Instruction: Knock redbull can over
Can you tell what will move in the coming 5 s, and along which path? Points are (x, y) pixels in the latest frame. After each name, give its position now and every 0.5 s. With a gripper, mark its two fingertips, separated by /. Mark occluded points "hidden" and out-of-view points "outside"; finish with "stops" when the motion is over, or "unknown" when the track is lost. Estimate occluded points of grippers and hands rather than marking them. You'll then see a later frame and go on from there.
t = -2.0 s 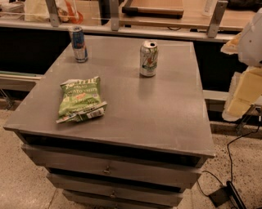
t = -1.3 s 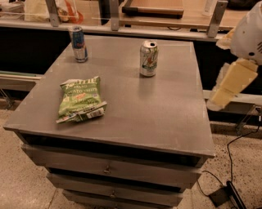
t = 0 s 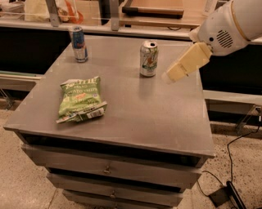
robot gripper: (166, 79)/(190, 36) (148, 71)/(177, 33) (124, 60)/(153, 29) (103, 50)/(131, 25) (89, 44)/(116, 22) (80, 41)/(106, 23) (77, 44)/(102, 27) (72, 44)/(95, 30) (71, 45)/(92, 32) (68, 47)/(89, 34) (61, 50)/(87, 36)

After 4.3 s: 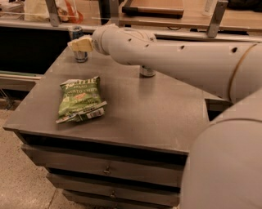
blue and silver Red Bull can: (79, 44) (79, 44) (79, 44) (79, 44) (70, 44) (69, 40) (69, 30) (72, 15) (78, 1) (90, 0) (92, 3)
robot gripper: (70, 46)/(90, 33) (64, 49)/(88, 36) (57, 52)/(85, 38) (53, 54)/(83, 39) (56, 50)/(74, 41) (59, 44)/(72, 37) (61, 33)/(72, 26) (61, 15)/(74, 9) (68, 0)/(81, 0) (80, 0)/(88, 0) (84, 6)/(89, 1)

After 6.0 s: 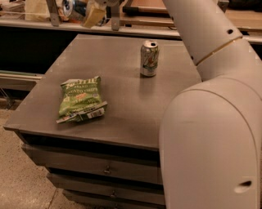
blue and silver Red Bull can: (85, 12) (81, 30) (83, 45) (89, 54) (93, 58) (94, 61) (95, 65) (95, 67) (95, 67) (94, 66) (84, 55)
green potato chip bag: (81, 100) (81, 100) (81, 100) (81, 100) (81, 100) (81, 100) (81, 101) (81, 101) (81, 102) (81, 102) (78, 106)
robot gripper: (86, 26)/(84, 4) (85, 43)/(79, 21) (89, 56)/(81, 36) (94, 64)/(85, 44) (98, 68)/(88, 49) (99, 70)/(89, 52) (100, 73)/(89, 55) (101, 76)/(90, 58) (100, 75)/(89, 57) (100, 75)/(89, 57) (108, 82)/(81, 44)

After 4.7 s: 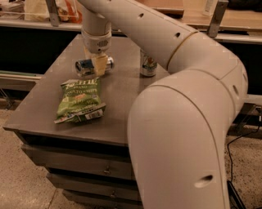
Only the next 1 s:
blue and silver Red Bull can: (94, 67) (82, 50) (76, 35)
green potato chip bag: (81, 102) (78, 106) (78, 106)
robot gripper: (100, 75)/(90, 57) (107, 82)/(82, 43) (106, 82)/(88, 38)

